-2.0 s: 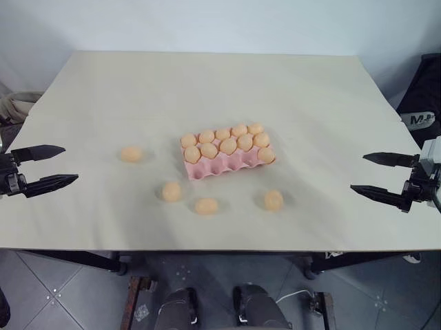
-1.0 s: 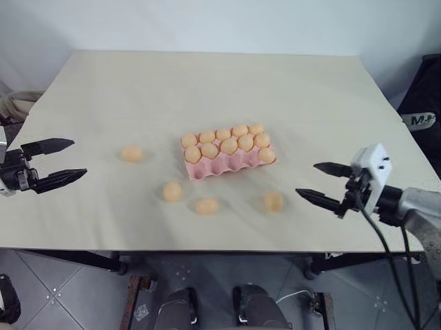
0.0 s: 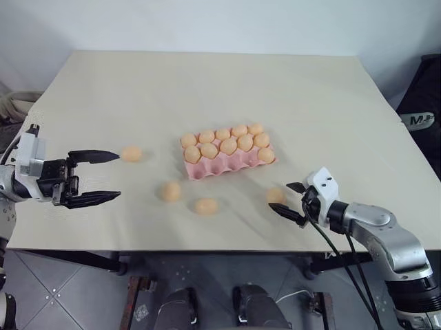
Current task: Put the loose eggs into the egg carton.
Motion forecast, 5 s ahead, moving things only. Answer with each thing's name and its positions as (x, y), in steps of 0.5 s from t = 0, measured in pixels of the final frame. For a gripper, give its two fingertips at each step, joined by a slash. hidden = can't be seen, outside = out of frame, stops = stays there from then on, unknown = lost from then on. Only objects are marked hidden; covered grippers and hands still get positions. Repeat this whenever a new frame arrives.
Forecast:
light brown egg: (276, 197) (284, 196) (279, 186) (250, 153) (246, 153) stops
light brown egg: (206, 206) (206, 206) (206, 206) (205, 207) (202, 207) (202, 207) (202, 207) (202, 207) (203, 206) (213, 178) (226, 144)
left gripper: (120, 157)/(122, 192) (136, 165)/(133, 204) (142, 162)/(137, 203) (148, 160)/(142, 201) (149, 159)/(143, 200) (148, 159)/(143, 199) (142, 163)/(138, 201) (140, 171)/(134, 210) (140, 173)/(134, 212) (140, 169)/(135, 209) (142, 167)/(137, 207)
right gripper: (285, 185)/(268, 204) (286, 186)/(268, 202) (282, 179)/(266, 191) (256, 147)/(238, 160) (248, 139)/(228, 158) (240, 140)/(223, 164) (229, 178)/(218, 206) (207, 188)/(195, 215) (204, 191)/(194, 214) (214, 169)/(205, 182) (231, 137)/(219, 148)

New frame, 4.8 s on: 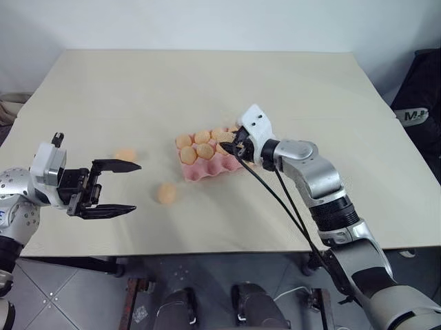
light brown egg: (247, 156) hidden (247, 155) (247, 154) (247, 153) (249, 153) (251, 154) (253, 155) (255, 155) stops
light brown egg: (227, 140) (226, 152) (228, 158) (229, 159) (229, 159) (231, 159) (233, 159) (236, 160) stops
light brown egg: (167, 193) (165, 194) (166, 194) (166, 194) (166, 195) (169, 194) (171, 193) (174, 193) (182, 187) (198, 172) (213, 160)
light brown egg: (126, 156) (124, 156) (124, 156) (124, 156) (123, 157) (126, 156) (131, 156) (134, 156) (136, 155) stops
left gripper: (142, 167)/(137, 207) (142, 167)/(138, 206) (141, 165)/(137, 205) (122, 161)/(123, 199) (104, 169)/(113, 199) (121, 183)/(140, 204) (145, 189)/(170, 202) (160, 188)/(185, 196) (175, 181)/(195, 188) (195, 165)/(212, 178) (210, 152)/(226, 167)
right gripper: (231, 133)/(219, 143) (230, 144)/(219, 155) (231, 143)/(218, 163) (280, 144)/(272, 173) (335, 151)/(329, 181) (345, 155)/(338, 183) (350, 157)/(343, 184) (347, 153)/(340, 181) (344, 154)/(337, 182) (343, 158)/(337, 186) (347, 163)/(339, 191)

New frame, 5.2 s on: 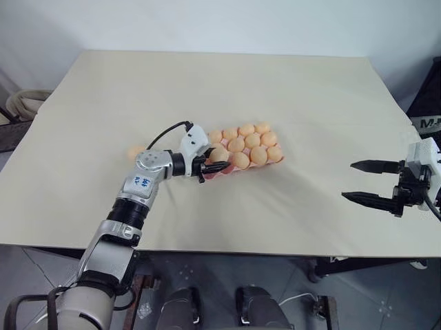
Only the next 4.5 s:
light brown egg: (138, 153) (139, 153) hidden (141, 154) (138, 153) (142, 150) (163, 144) (190, 148) (204, 157) (202, 159)
left gripper: (216, 148)/(231, 164) (226, 146)/(239, 168) (195, 149)/(212, 171) (151, 148)/(174, 166) (122, 143)/(151, 149) (132, 144)/(156, 150) (158, 137)/(174, 146) (188, 140)/(198, 152) (203, 145)/(212, 160) (194, 140)/(205, 160)
right gripper: (350, 165)/(341, 194) (351, 166)/(340, 194) (350, 162)/(340, 190) (347, 156)/(338, 184) (342, 155)/(335, 182) (342, 155)/(335, 182) (342, 155)/(335, 183) (345, 158)/(337, 186) (354, 165)/(343, 193) (355, 159)/(344, 188)

